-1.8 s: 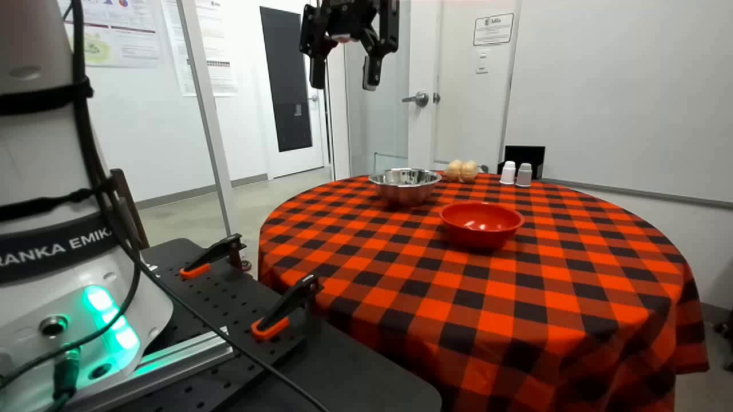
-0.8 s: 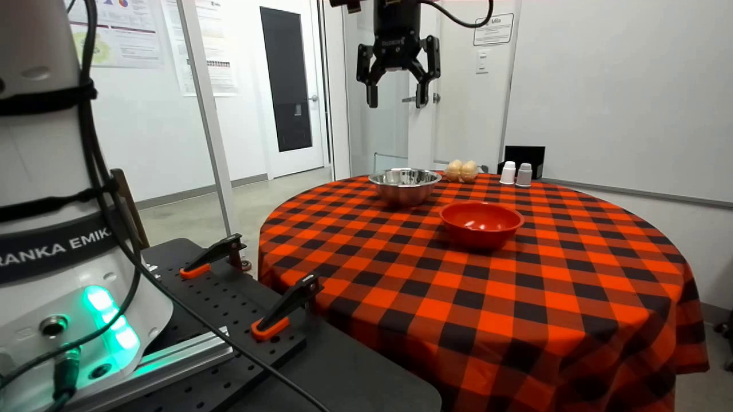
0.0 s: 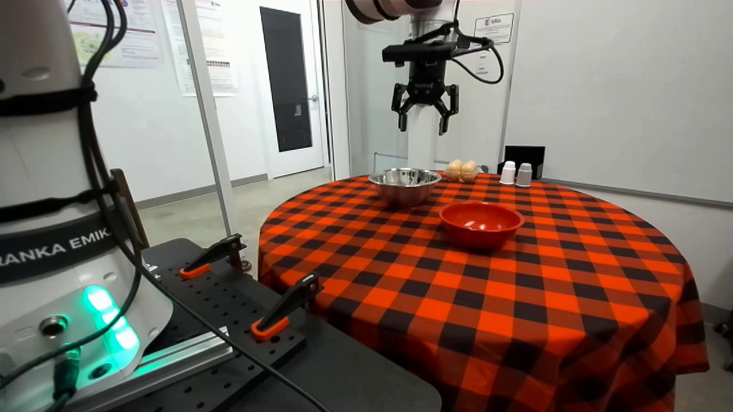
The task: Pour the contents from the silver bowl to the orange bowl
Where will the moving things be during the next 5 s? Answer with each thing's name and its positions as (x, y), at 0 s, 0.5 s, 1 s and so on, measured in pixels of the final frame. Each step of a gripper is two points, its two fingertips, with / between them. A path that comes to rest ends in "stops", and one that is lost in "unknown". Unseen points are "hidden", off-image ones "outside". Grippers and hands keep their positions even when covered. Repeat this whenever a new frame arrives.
silver bowl: (404, 187) (404, 187) (404, 187) (404, 187) (404, 187) (406, 188) (410, 176) (414, 164) (433, 158) (466, 158) (500, 158)
gripper: (441, 136)/(406, 133) (444, 158)/(413, 154) (446, 182)/(416, 177) (445, 194)/(416, 189) (439, 204)/(424, 201) (434, 200)/(430, 199) (432, 191)/(430, 190) (436, 172)/(434, 172) (467, 160)/(464, 159) (510, 150)/(507, 151) (551, 140)/(547, 141)

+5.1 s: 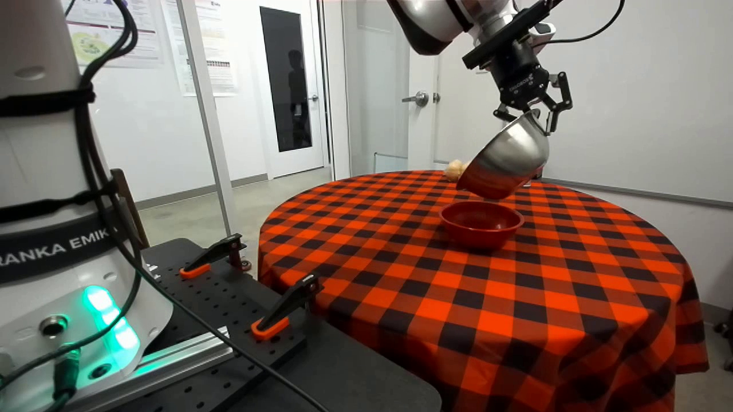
silver bowl: (504, 158) (517, 156) (515, 154) (512, 153) (511, 148) (509, 139) (513, 129) (508, 132) (485, 128) (447, 109) (410, 125)
gripper: (554, 139)/(551, 141) (564, 131)/(561, 133) (557, 118)/(554, 121) (546, 119)/(544, 122) (551, 111)/(549, 115) (545, 95)/(543, 99) (538, 81)/(537, 85) (538, 75)/(536, 79) (532, 89)/(530, 92) (496, 81)/(493, 84) (432, 115)/(430, 115)

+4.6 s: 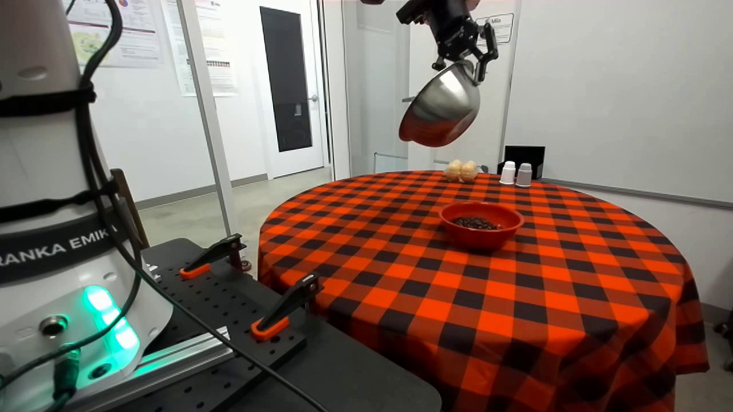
silver bowl: (440, 105) (403, 130) (366, 155) (338, 174) (341, 190) (355, 196) (359, 196) stops
gripper: (481, 89)/(479, 91) (423, 121)/(421, 122) (391, 163)/(389, 163) (367, 189)/(365, 188) (370, 206)/(368, 205) (388, 205)/(386, 205) (405, 207)/(390, 200) (441, 177)/(408, 169) (439, 135)/(402, 129) (453, 94)/(411, 92) (451, 82)/(407, 80)

